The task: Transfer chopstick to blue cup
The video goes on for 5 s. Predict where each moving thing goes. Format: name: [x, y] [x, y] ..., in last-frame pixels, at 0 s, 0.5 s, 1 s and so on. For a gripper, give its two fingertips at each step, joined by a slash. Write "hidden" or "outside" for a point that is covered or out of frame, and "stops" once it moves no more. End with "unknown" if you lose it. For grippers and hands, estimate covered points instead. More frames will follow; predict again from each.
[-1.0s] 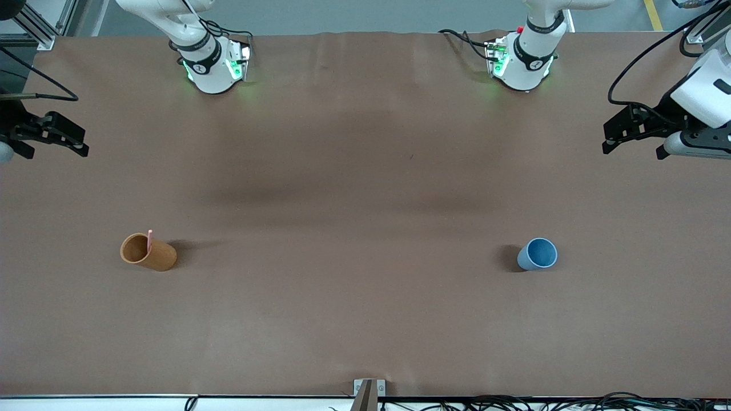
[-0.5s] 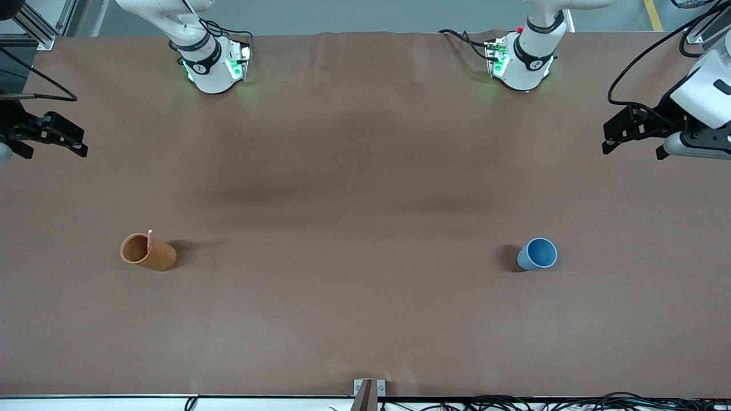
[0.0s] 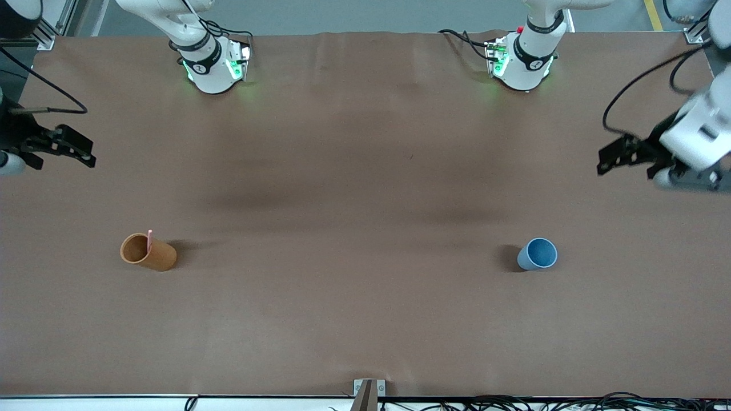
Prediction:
blue cup: [537, 255] [537, 255] [536, 255] [536, 255] [526, 255] [470, 244] [406, 231] [386, 229] stops
pink chopstick: [150, 245] [150, 245] [150, 245] [150, 245] [150, 245] [149, 248] [141, 247] [128, 223] [171, 210] [240, 203] [328, 197]
robot's left gripper: [601, 171]/[646, 174] [553, 234]/[588, 235] [538, 250]/[570, 251] [542, 255]/[557, 255] [548, 256]/[549, 256] [484, 241]/[486, 240] [411, 224]/[413, 223] [392, 221]/[394, 220] [392, 226]/[394, 225] [400, 234]/[419, 224] [496, 218]/[537, 208]
robot's right gripper: [43, 164]/[92, 163] [77, 195]/[119, 192] [111, 219]/[144, 215] [127, 230]/[153, 226] [137, 234]/[154, 230] [141, 236]/[146, 235] [121, 236]/[125, 235] [90, 203]/[95, 202] [139, 190]/[143, 190] [208, 181]/[213, 181] [312, 177]/[317, 178]

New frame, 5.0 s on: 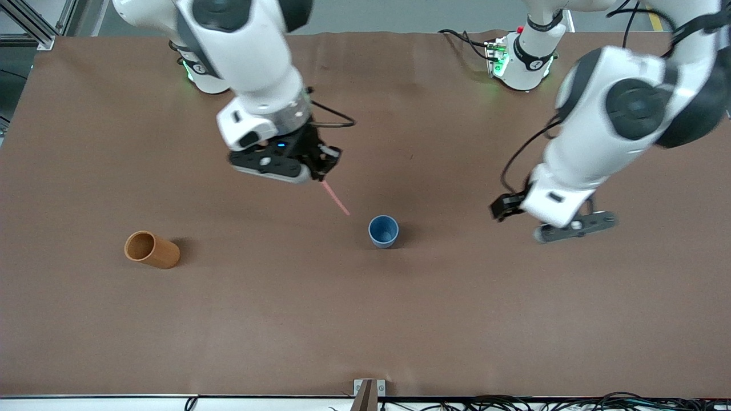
pink chopstick: [335, 196] [379, 198] [385, 206] [389, 213] [381, 213] stops
robot's left gripper: [504, 216]/[545, 207] [595, 160]/[644, 163] [598, 146]/[648, 150] [599, 147]/[648, 149] [601, 147]/[650, 149] [603, 147]/[652, 150] stops
robot's right gripper: [319, 177]/[323, 177] [372, 177]/[376, 178] [378, 185]/[382, 186] [383, 197]/[388, 198] [349, 207]/[383, 212] [232, 186]/[276, 199] [119, 167]/[164, 180] [35, 150]/[82, 162] outside/[46, 146] [20, 134]/[72, 136] [13, 140]/[66, 141]

